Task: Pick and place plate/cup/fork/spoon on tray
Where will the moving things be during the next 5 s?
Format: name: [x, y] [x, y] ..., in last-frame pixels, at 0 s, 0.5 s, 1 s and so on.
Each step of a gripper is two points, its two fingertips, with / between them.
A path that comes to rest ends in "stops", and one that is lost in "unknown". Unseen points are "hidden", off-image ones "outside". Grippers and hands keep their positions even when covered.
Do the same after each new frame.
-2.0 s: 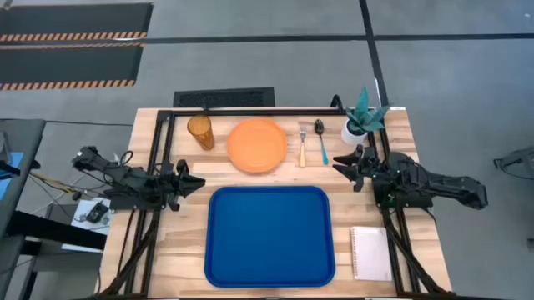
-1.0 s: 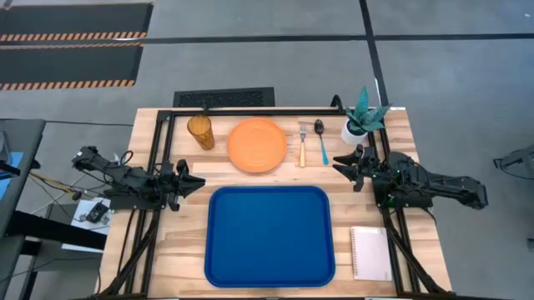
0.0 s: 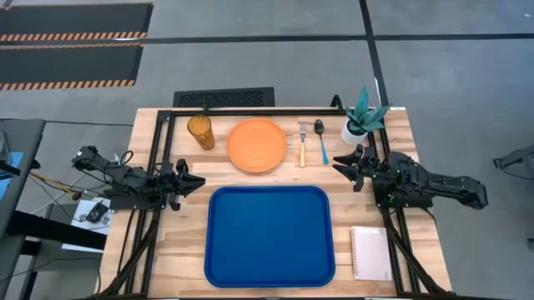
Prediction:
robot's left gripper: [206, 181]/[205, 183] [200, 168]/[199, 169] [189, 144]/[182, 150] [193, 117]/[202, 128] [177, 107]/[190, 113] [182, 104]/[197, 113] [183, 103]/[196, 113] [186, 102]/[197, 112] [186, 113]/[196, 123] [190, 114]/[193, 117] [190, 113]/[195, 118]
robot's right gripper: [332, 166]/[333, 159] [332, 166]/[333, 159] [339, 153]/[338, 149] [349, 139]/[347, 137] [349, 129]/[351, 124] [328, 132]/[333, 124] [317, 138]/[323, 130] [313, 140]/[319, 133] stops

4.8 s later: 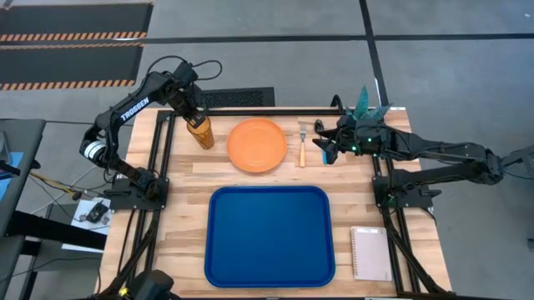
amber plastic cup: [201, 133] [201, 133] [199, 130] [211, 154] [218, 179] [219, 194] stops
robot's left gripper: [192, 114]/[194, 117] [190, 118]/[195, 123] [191, 118]/[192, 118] [200, 134]/[200, 134] [216, 173]/[216, 173] [216, 184]/[216, 184] [219, 182]/[219, 182] [219, 179]/[219, 181] [218, 175]/[220, 185] [225, 165]/[230, 180] [227, 132]/[237, 145]

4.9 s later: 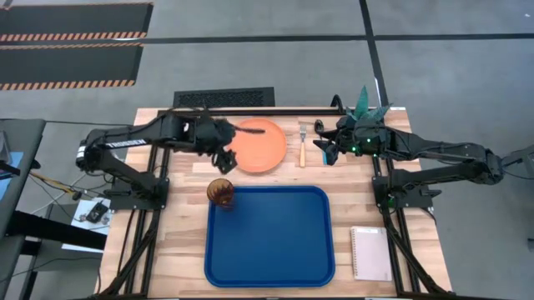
orange plate: [257, 145] [257, 145] [257, 145] [258, 148] [261, 147] [264, 137] [260, 112] [250, 120] [227, 183] [207, 231] [203, 243]
robot's left gripper: [226, 137]/[236, 151] [218, 122]/[231, 129] [222, 135]/[234, 140] [227, 147]/[235, 150] [235, 145]/[236, 145] [242, 126]/[242, 126] [240, 105]/[240, 105] [221, 89]/[221, 89] [203, 157]/[203, 157] [188, 206]/[188, 206] [180, 231]/[180, 231]

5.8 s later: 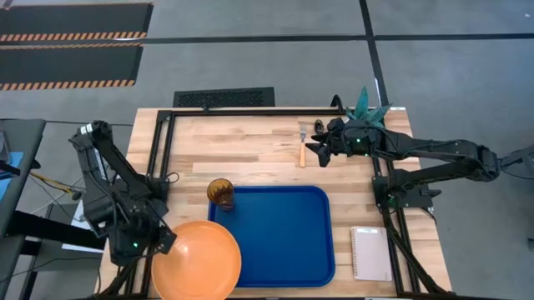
orange plate: [196, 262] [199, 262] [209, 259] [216, 256] [220, 255] [224, 254] [228, 252] [233, 250] [239, 245] stops
robot's left gripper: [172, 239]/[172, 239] [175, 239]/[175, 239] [185, 238]/[185, 238] [192, 235]/[192, 235] [192, 236]/[192, 236] [198, 234]/[198, 234] [206, 233]/[206, 233] [207, 232]/[207, 232] [213, 231]/[213, 231] [213, 229]/[215, 229] [208, 228]/[216, 229]

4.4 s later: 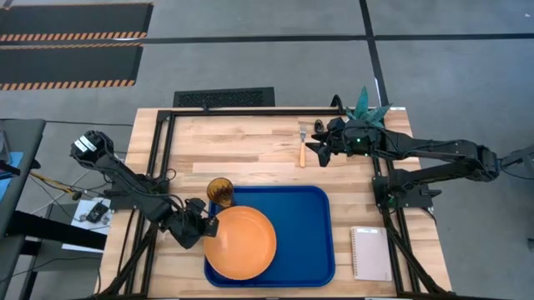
fork with wooden handle: [302, 147] [302, 147] [302, 147] [302, 147] [302, 147] [302, 147] [302, 147] [302, 147] [301, 147] [300, 156] [298, 174]
robot's left gripper: [213, 229]/[214, 229] [210, 228]/[217, 229] [201, 224]/[211, 226] [193, 206]/[202, 206] [194, 195]/[202, 195] [195, 194]/[203, 193] [195, 191]/[204, 191] [196, 188]/[204, 188] [196, 187]/[204, 187] [196, 187]/[204, 187] [192, 175]/[199, 174]
robot's right gripper: [305, 144]/[311, 137] [305, 144]/[311, 137] [303, 143]/[311, 137] [305, 143]/[315, 139] [304, 151]/[315, 148] [299, 154]/[309, 151] [292, 142]/[303, 139] [299, 147]/[310, 144] [298, 154]/[305, 153] [299, 155]/[300, 154] [300, 186]/[302, 186]

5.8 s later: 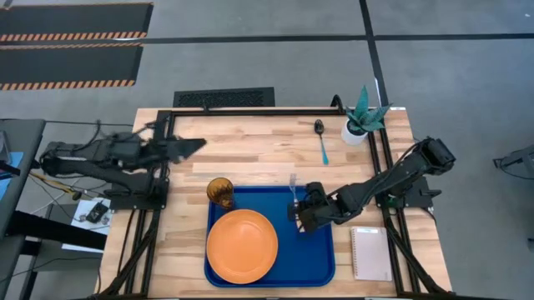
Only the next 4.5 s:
fork with wooden handle: [296, 203] [288, 199] [283, 193] [279, 188] [278, 185] [279, 183] [278, 183] [277, 183] [287, 201] [297, 218]
robot's left gripper: [206, 140]/[208, 142] [256, 151]/[262, 153] [267, 157]/[274, 160] [268, 152]/[276, 155] [272, 153]/[277, 156] [273, 154]/[275, 155] [275, 153]/[275, 153] [275, 154]/[275, 154] [285, 164]/[285, 164] [301, 190]/[301, 190]
robot's right gripper: [294, 211]/[297, 210] [287, 208]/[289, 207] [283, 197]/[285, 196] [278, 192]/[280, 191] [278, 191]/[280, 190] [278, 188]/[280, 187] [278, 189]/[280, 188] [275, 188]/[283, 184] [294, 198]/[304, 190] [320, 215]/[327, 205]

